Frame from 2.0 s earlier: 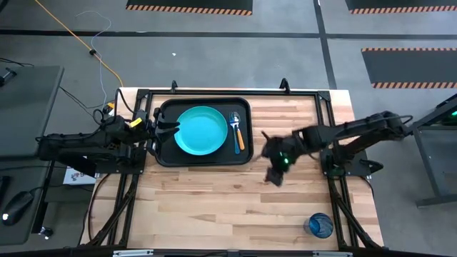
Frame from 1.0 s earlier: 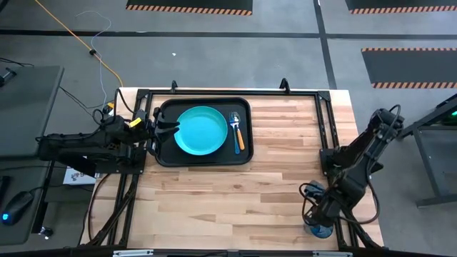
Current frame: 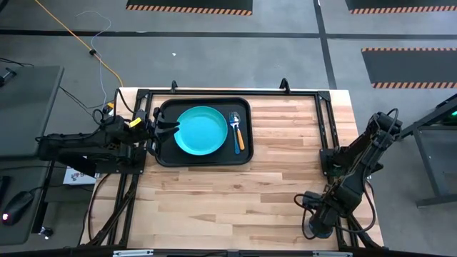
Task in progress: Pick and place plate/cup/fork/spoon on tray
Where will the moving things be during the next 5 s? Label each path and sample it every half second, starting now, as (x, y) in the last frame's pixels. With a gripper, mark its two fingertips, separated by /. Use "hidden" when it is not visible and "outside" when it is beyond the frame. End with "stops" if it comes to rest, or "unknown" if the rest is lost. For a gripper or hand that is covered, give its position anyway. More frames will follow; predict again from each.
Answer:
right gripper: (312, 224)/(323, 229) (311, 224)/(323, 229) (310, 225)/(322, 229) (308, 225)/(320, 230) (306, 225)/(318, 230) (305, 225)/(316, 231) (301, 221)/(313, 226) (302, 220)/(314, 225) (303, 220)/(314, 223) (303, 221)/(315, 221) (303, 222)/(315, 220)

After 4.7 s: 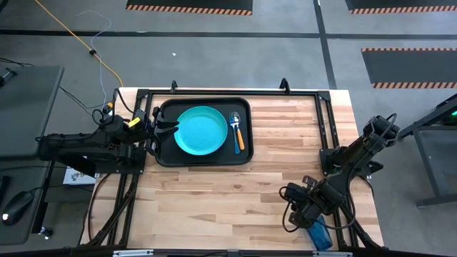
blue translucent cup: (316, 233) (316, 233) (316, 233) (317, 233) (318, 233) (319, 233) (320, 234) (319, 230) (295, 200) (265, 164) (232, 162)
left gripper: (179, 123)/(179, 128) (179, 122)/(178, 127) (178, 121)/(177, 127) (181, 122)/(181, 127) (186, 124)/(185, 128) (186, 124)/(186, 128) (186, 124)/(186, 128) (186, 124)/(186, 128) (187, 124)/(186, 129) (188, 124)/(187, 129) (196, 136)/(194, 142)
right gripper: (303, 221)/(315, 221) (303, 222)/(314, 219) (297, 221)/(308, 215) (297, 223)/(308, 217) (301, 226)/(312, 222) (304, 229)/(315, 225) (308, 230)/(317, 227) (310, 227)/(315, 225) (289, 200)/(293, 198) (262, 168)/(265, 166) (233, 166)/(235, 163)

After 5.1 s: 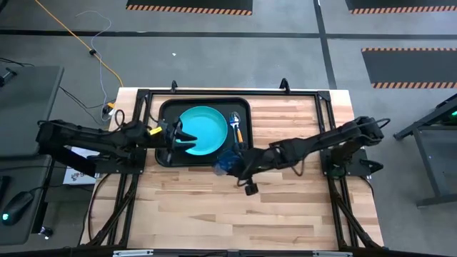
blue translucent cup: (226, 163) (226, 175) stops
left gripper: (198, 138)/(196, 145) (193, 141)/(191, 147) (194, 141)/(192, 147) (194, 141)/(192, 147) (194, 141)/(192, 147) (194, 141)/(192, 147) (194, 141)/(192, 147) (194, 141)/(192, 147) (203, 145)/(202, 152) (219, 156)/(218, 163) (224, 161)/(221, 169)
right gripper: (227, 167)/(228, 164) (226, 180)/(228, 177) (228, 181)/(230, 178) (228, 181)/(230, 178) (228, 182)/(229, 176) (228, 182)/(229, 175) (229, 182)/(228, 173) (234, 180)/(231, 169) (246, 171)/(244, 160) (255, 157)/(257, 147) (253, 149)/(255, 141)

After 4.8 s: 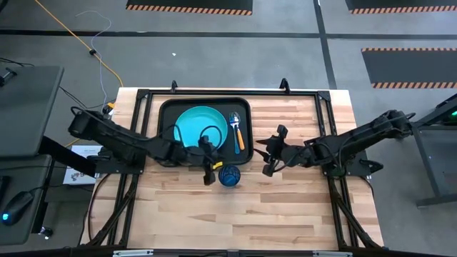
blue translucent cup: (229, 176) (227, 176) (225, 176) (226, 175) (227, 174) (226, 175) (225, 176) (215, 169) (196, 147) (179, 121) (168, 106)
left gripper: (224, 160)/(221, 168) (224, 163)/(221, 171) (224, 166)/(221, 173) (223, 166)/(220, 173) (223, 165)/(221, 173) (224, 166)/(222, 172) (223, 167)/(221, 171) (214, 161)/(212, 164) (194, 140)/(194, 143) (175, 115)/(176, 119) (164, 101)/(165, 104)

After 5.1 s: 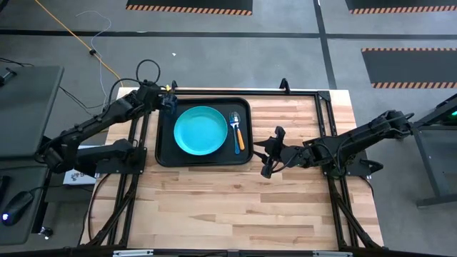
left gripper: (164, 101)/(165, 104) (165, 103)/(166, 106) (165, 104)/(167, 107) (164, 103)/(167, 108) (166, 98)/(170, 106) (176, 92)/(180, 100) (182, 90)/(187, 98) (176, 103)/(178, 111) (178, 120)/(179, 126) (180, 137)/(180, 141) (181, 154)/(181, 156)
right gripper: (253, 151)/(253, 143) (253, 151)/(253, 143) (253, 151)/(253, 143) (253, 151)/(253, 143) (253, 151)/(253, 143) (253, 151)/(253, 143) (253, 151)/(253, 143) (253, 151)/(253, 143) (257, 150)/(257, 144) (260, 150)/(260, 146) (264, 149)/(264, 148)

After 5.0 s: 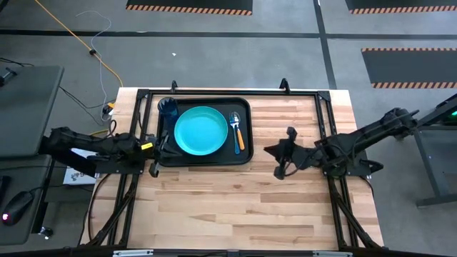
left gripper: (181, 154)/(181, 156) (182, 154)/(181, 156) (182, 154)/(181, 156) (182, 154)/(181, 156) (182, 154)/(181, 156) (182, 154)/(181, 156) (182, 154)/(181, 156) (175, 149)/(175, 151) (172, 144)/(172, 146) (175, 141)/(175, 142) (177, 138)/(177, 139)
right gripper: (264, 149)/(264, 148) (272, 146)/(272, 144) (278, 143)/(278, 141) (283, 143)/(283, 142) (286, 147)/(286, 145) stops

